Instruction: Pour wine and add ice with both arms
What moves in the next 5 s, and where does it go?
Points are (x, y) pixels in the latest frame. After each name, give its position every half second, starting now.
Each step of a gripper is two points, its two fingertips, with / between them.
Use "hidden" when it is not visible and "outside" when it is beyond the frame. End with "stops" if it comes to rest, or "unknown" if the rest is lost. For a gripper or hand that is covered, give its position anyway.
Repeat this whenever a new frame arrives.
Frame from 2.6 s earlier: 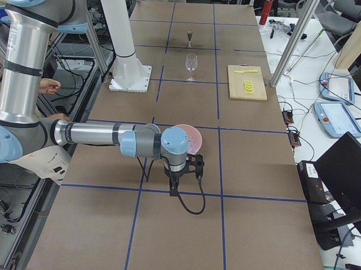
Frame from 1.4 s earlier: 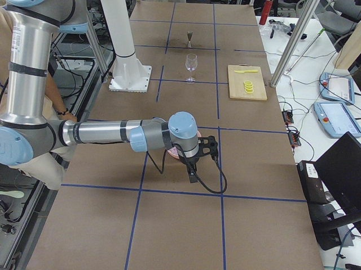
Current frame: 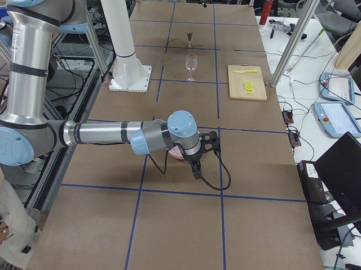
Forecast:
robot's left gripper: (210, 7)/(205, 12) (203, 19)/(199, 23) (195, 27)/(193, 32) (192, 31)/(190, 36) (191, 36)/(188, 42) (190, 41)/(188, 47) (190, 43)/(189, 46) (190, 43)/(190, 46) (190, 43)/(190, 44) (191, 39)/(190, 41) (192, 39)/(191, 40)

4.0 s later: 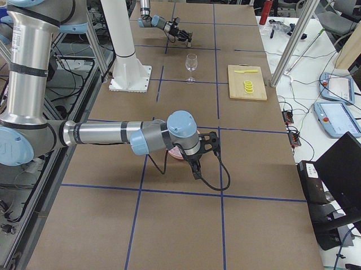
steel jigger: (190, 39) (190, 36) (191, 34) (195, 38) (197, 40) (198, 42) stops
robot's left gripper: (190, 43)/(190, 44) (191, 40)/(190, 41) (192, 39)/(191, 40) (198, 43)/(196, 44) (200, 49)/(198, 51) (202, 50)/(200, 52) (202, 48)/(201, 51) (197, 49)/(196, 52) stops

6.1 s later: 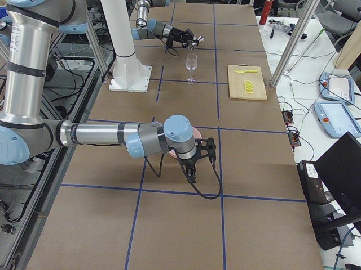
steel jigger: (196, 43) (197, 38) (198, 34) (198, 33) (198, 32) (197, 30) (195, 29) (194, 29) (194, 33) (193, 37) (193, 39)
robot's left gripper: (198, 46)/(198, 48) (199, 41)/(198, 44) (200, 37)/(199, 40) (200, 37)/(199, 40) (200, 32)/(198, 34) (196, 23)/(194, 26) (193, 32)/(192, 33) (197, 33)/(196, 34) (197, 38)/(196, 39) (195, 42)/(194, 43) (193, 44)/(192, 46)

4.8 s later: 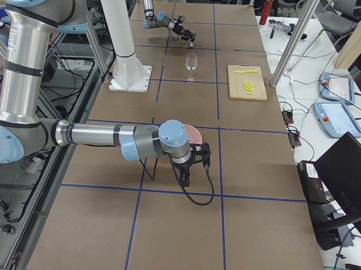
robot's left gripper: (193, 44)/(193, 45) (193, 45)/(192, 46) (193, 43)/(191, 46) (194, 37)/(191, 42) (196, 30)/(193, 35) (201, 29)/(197, 34) (217, 17)/(212, 24) outside/(222, 5) outside outside/(200, 1) outside/(193, 1)
robot's right gripper: (187, 163)/(188, 183) (187, 163)/(188, 183) (187, 163)/(187, 183) (187, 163)/(187, 183) (187, 163)/(187, 183) (187, 163)/(187, 183) (187, 163)/(188, 183) (188, 162)/(188, 182) (188, 162)/(188, 182) (188, 157)/(189, 177) (189, 136)/(191, 154)

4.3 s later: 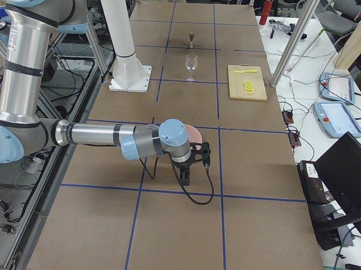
clear ice cube: hidden hidden (179, 147) (179, 147) (179, 147) (179, 147) (179, 147) (180, 146) (182, 140) (184, 134) (186, 114)
robot's left gripper: outside outside/(194, 2) stops
robot's right gripper: (188, 161)/(188, 181) (189, 146)/(191, 166) (190, 127)/(190, 144) (186, 129)/(184, 142) (183, 136)/(181, 147) (182, 139)/(181, 148) (182, 141)/(182, 148) (182, 141)/(182, 148) (182, 143)/(182, 147) (185, 136)/(185, 140) (193, 113)/(193, 116)

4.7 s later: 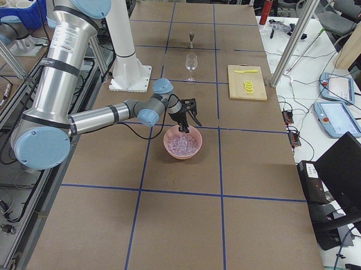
clear ice cube: (185, 132) (187, 103) (188, 75) (189, 59) (190, 56) (191, 56) (191, 57) (191, 59) (191, 62) (191, 64) (191, 67)
robot's right gripper: (188, 129)/(188, 133) (194, 100)/(194, 104) (191, 67)/(191, 71) (189, 54)/(189, 56) (191, 52)/(191, 55) (191, 53)/(191, 56) (191, 50)/(190, 57) (193, 53)/(193, 61) (207, 75)/(210, 83) (211, 123)/(215, 135) (198, 166)/(196, 182)

